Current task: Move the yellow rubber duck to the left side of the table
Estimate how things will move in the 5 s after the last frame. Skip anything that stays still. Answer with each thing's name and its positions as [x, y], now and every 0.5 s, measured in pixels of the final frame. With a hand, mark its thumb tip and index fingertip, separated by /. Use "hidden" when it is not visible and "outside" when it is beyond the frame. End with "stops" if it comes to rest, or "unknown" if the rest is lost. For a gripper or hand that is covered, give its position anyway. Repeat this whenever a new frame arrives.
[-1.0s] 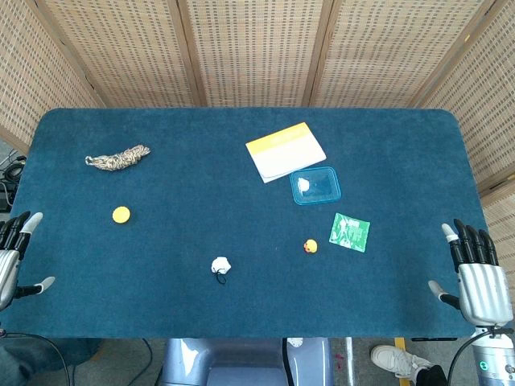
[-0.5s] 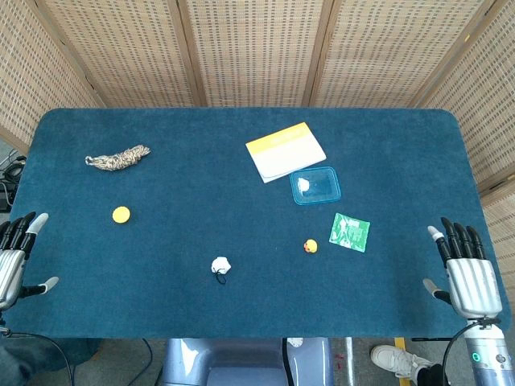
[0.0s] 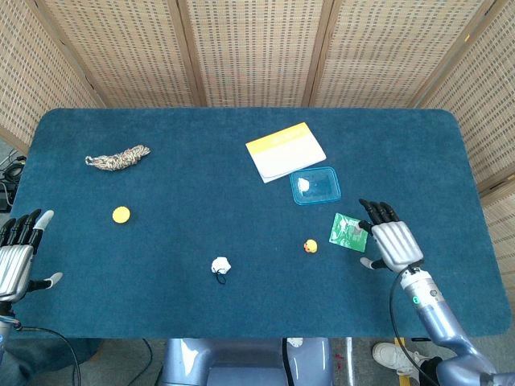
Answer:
yellow rubber duck: [311, 246] [311, 246] [311, 246] [308, 245] [292, 242] [250, 233] [225, 238] [219, 241] stops
left robot hand: [61, 274]/[51, 211] [63, 274]/[55, 211] [61, 273]/[52, 211] [60, 273]/[51, 210] [60, 272]/[51, 210] [60, 270]/[51, 209] [60, 268]/[50, 207] [65, 266]/[57, 205] [77, 263]/[74, 200] [125, 255]/[145, 199] [185, 251]/[210, 217]
right robot hand: [362, 260]/[357, 228] [328, 253]/[325, 230] [314, 257]/[310, 236] [310, 253]/[308, 237] [295, 249]/[292, 233] [253, 240]/[249, 224] [227, 246]/[218, 223] [251, 241]/[238, 209] [313, 223]/[301, 184] [395, 252]/[391, 208] [420, 270]/[423, 225]

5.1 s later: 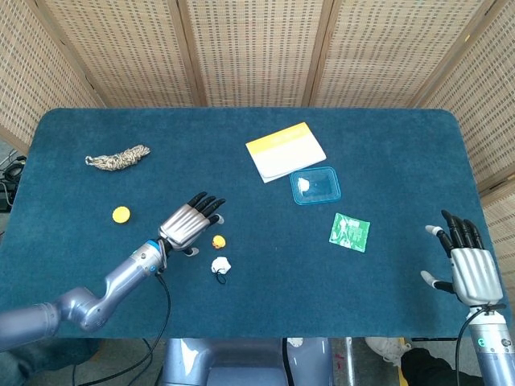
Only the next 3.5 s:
yellow rubber duck: [219, 241] [219, 241] [219, 241] [219, 238] [195, 225] [141, 207] [119, 209] [117, 213]
left robot hand: [197, 251]/[222, 221] [206, 246]/[222, 228] [209, 247]/[222, 232] [214, 245]/[223, 233] [191, 232]/[198, 219] [139, 215]/[143, 200] [117, 216]/[121, 201] [115, 220]/[118, 206]

